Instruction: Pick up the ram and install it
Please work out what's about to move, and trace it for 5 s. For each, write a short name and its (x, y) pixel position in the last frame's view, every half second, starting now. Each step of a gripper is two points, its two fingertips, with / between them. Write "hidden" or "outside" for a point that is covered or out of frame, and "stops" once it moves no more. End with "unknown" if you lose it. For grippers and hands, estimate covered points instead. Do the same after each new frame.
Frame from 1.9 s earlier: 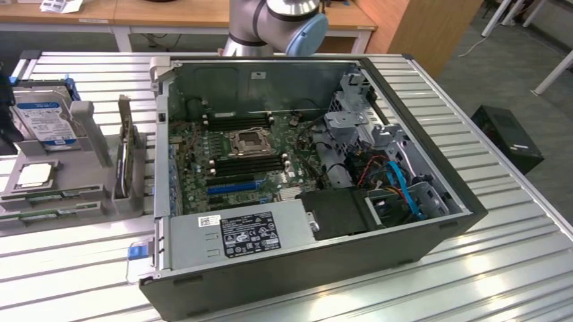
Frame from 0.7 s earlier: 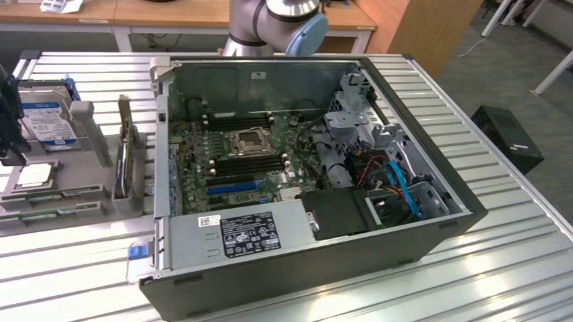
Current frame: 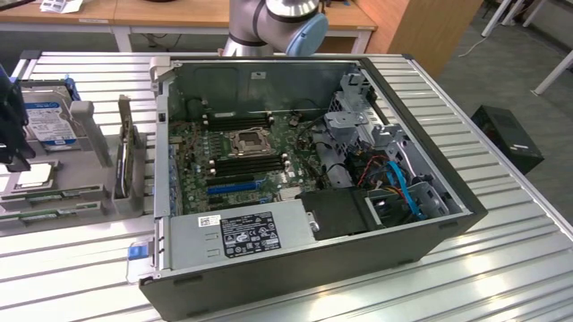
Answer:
black robot gripper: (19, 171)/(26, 164) (22, 175)/(29, 168) (25, 179)/(32, 171) (28, 182)/(35, 174) (30, 185)/(37, 177) (32, 187)/(38, 179) (33, 190)/(40, 181) (35, 192)/(41, 184) (34, 196)/(40, 188) (33, 199)/(39, 191) (33, 202)/(39, 194)

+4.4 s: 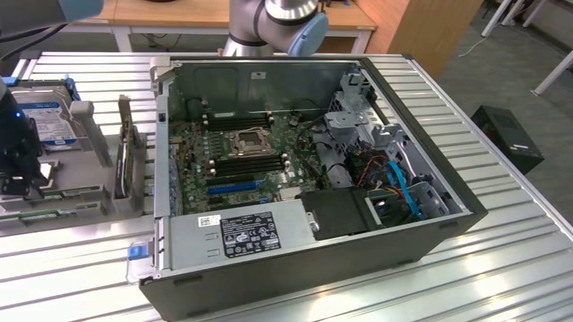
black robot gripper: (33, 199)/(39, 191) (33, 202)/(39, 194) (33, 205)/(39, 196) (33, 208)/(39, 199) (33, 211)/(39, 202) (35, 212)/(42, 204) (38, 213)/(44, 205) (41, 214)/(47, 206) (44, 215)/(49, 207) (47, 215)/(52, 207) (50, 215)/(55, 207)

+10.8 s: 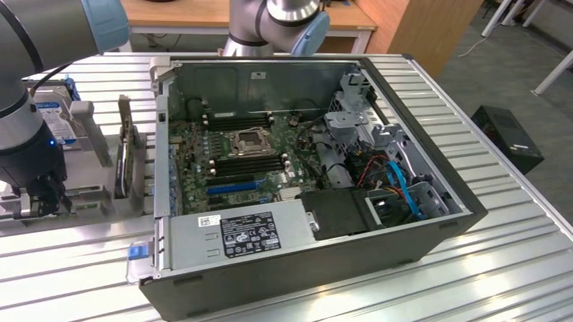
green RAM stick: (49, 213) (48, 212) (45, 209) (42, 205) (39, 201) (35, 197) (32, 193) (29, 189) (25, 185) (22, 180) (17, 175)
black robot gripper: (62, 213)/(64, 209) (61, 212)/(62, 208) (59, 209)/(60, 206) (55, 205)/(57, 201) (51, 200)/(54, 197) (48, 196)/(50, 193) (44, 192)/(47, 188) (41, 188)/(43, 184) (37, 183)/(40, 180) (33, 178)/(36, 175) (29, 172)/(31, 169)

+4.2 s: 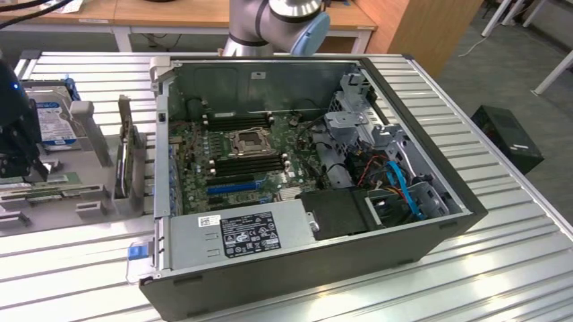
green RAM stick: (24, 183) (20, 178) (16, 173) (11, 167) (7, 162) (4, 154) (1, 146) (0, 138) (0, 130) (0, 125) (0, 123)
black robot gripper: (36, 182)/(39, 178) (31, 176)/(34, 172) (27, 170)/(30, 166) (22, 164)/(25, 161) (18, 158)/(21, 155) (12, 151)/(15, 147) (7, 143)/(9, 139) (3, 134)/(4, 131) (0, 126)/(1, 122) (0, 120)/(0, 117) (0, 118)/(0, 115)

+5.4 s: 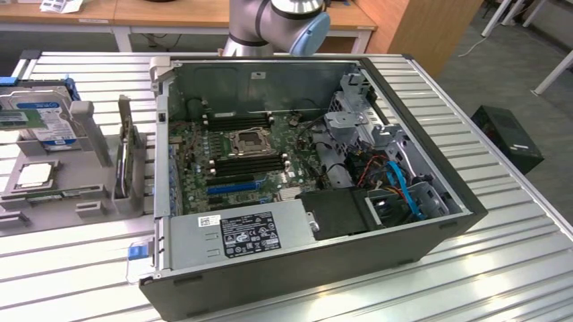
green RAM stick: (0, 122) (0, 122) (0, 122) (0, 121) (2, 120) (6, 119) (18, 118) (31, 118) (43, 117) (56, 116) (64, 115)
black robot gripper: (0, 118)/(0, 115) (0, 118)/(0, 115) (0, 118)/(0, 115) (3, 118)/(5, 114) (10, 117)/(12, 113) (21, 116)/(23, 113) (33, 116)/(36, 112) (45, 115)/(48, 111) (58, 114)/(61, 110) (71, 113)/(73, 109) (78, 113)/(81, 109)

